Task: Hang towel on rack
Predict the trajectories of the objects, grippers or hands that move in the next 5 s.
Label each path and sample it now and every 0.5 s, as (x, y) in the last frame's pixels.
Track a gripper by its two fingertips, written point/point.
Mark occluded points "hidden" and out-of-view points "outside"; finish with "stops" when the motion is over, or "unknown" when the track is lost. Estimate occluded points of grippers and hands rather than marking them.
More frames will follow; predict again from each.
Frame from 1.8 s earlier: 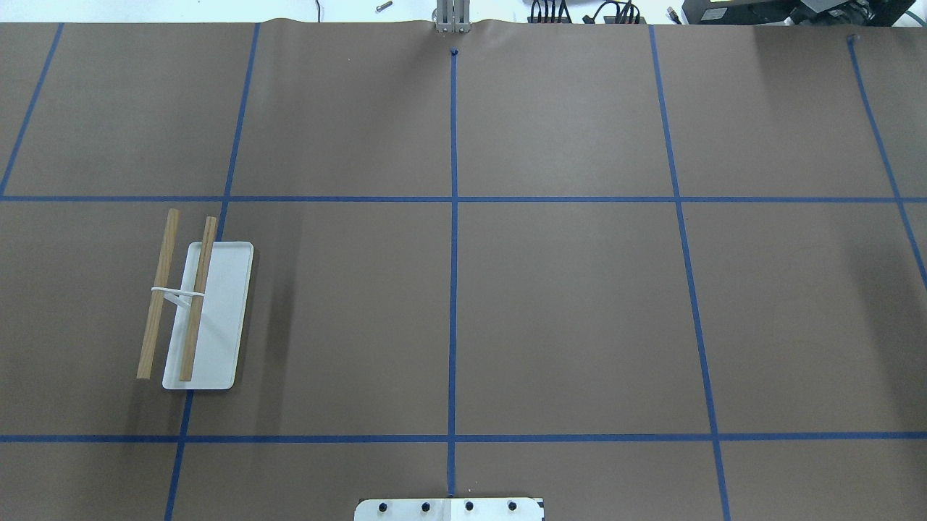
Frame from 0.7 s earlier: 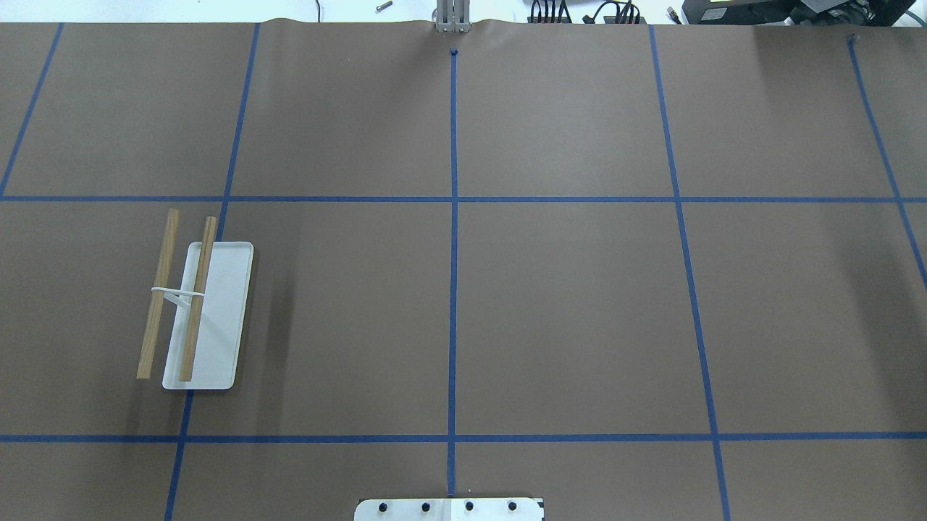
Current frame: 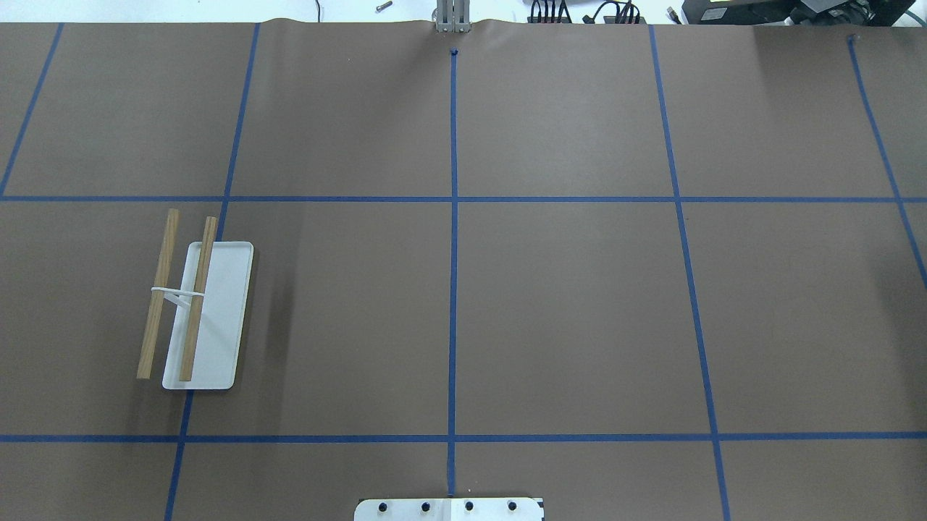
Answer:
blue towel: hidden hidden hidden hidden hidden hidden hidden hidden hidden (669, 145) (621, 154)
robot's left gripper: outside outside outside outside outside outside outside outside outside outside (139, 99)/(168, 102)
robot's right gripper: outside outside outside outside outside outside outside outside (863, 134)/(864, 134) (706, 115)/(706, 115) (583, 115)/(584, 115)

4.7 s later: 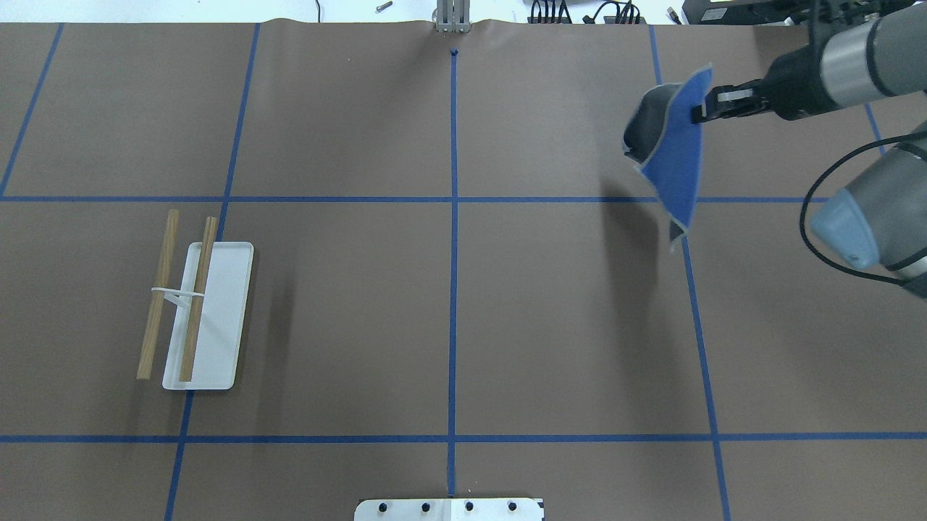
blue towel: (669, 145) (593, 159) (517, 173) (471, 178) (465, 177) (461, 199) (471, 223) (474, 231) (469, 230) stops
robot's left gripper: (6, 99)/(38, 90) (189, 113)/(220, 119) (273, 150)/(308, 156) (363, 193)/(402, 192) (421, 231)/(463, 231) (421, 209)/(464, 206) (406, 198)/(452, 201) (406, 201)/(452, 206) (411, 213)/(458, 219) (424, 232)/(468, 239) (448, 233)/(452, 234)
robot's right gripper: (656, 114)/(657, 114) (552, 122)/(553, 122) (510, 119)/(511, 119) (483, 102)/(484, 103) (474, 103)/(475, 103) (467, 126)/(468, 127) (485, 148)/(486, 149) (480, 153)/(481, 154) stops

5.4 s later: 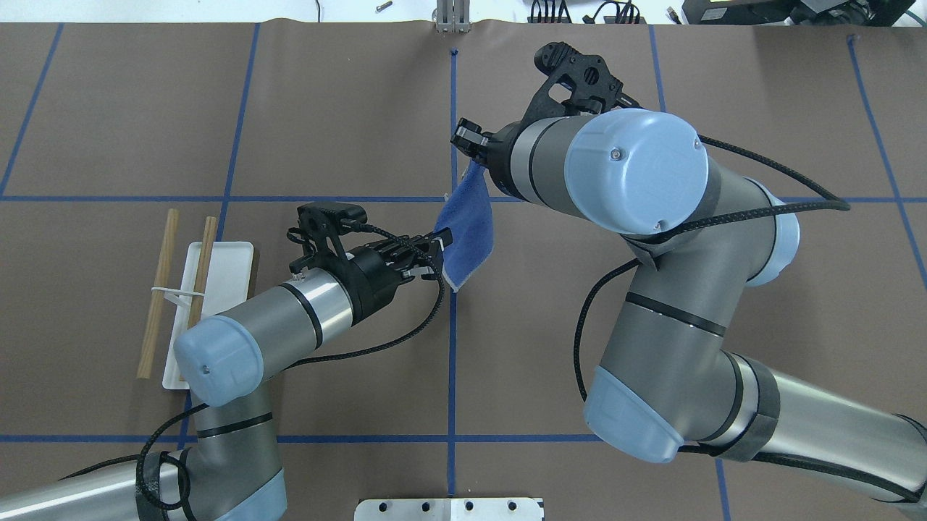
blue towel: (465, 229) (459, 249) (432, 234) (402, 214) (327, 225) (247, 229) (190, 224) (186, 225) (211, 233) stops
robot's left gripper: (449, 233)/(450, 233) (455, 229)/(456, 229) (454, 218)/(455, 218) (394, 190)/(395, 190) (306, 201)/(307, 201) (224, 210)/(225, 211) (141, 194)/(141, 194) (101, 193)/(102, 195) (84, 180)/(103, 211) (17, 148)/(50, 181) outside
robot's right gripper: (479, 153)/(481, 154) (479, 139)/(522, 158) (567, 134)/(630, 141) (662, 141)/(724, 133) (772, 160)/(829, 143) (902, 180)/outside outside outside outside outside outside

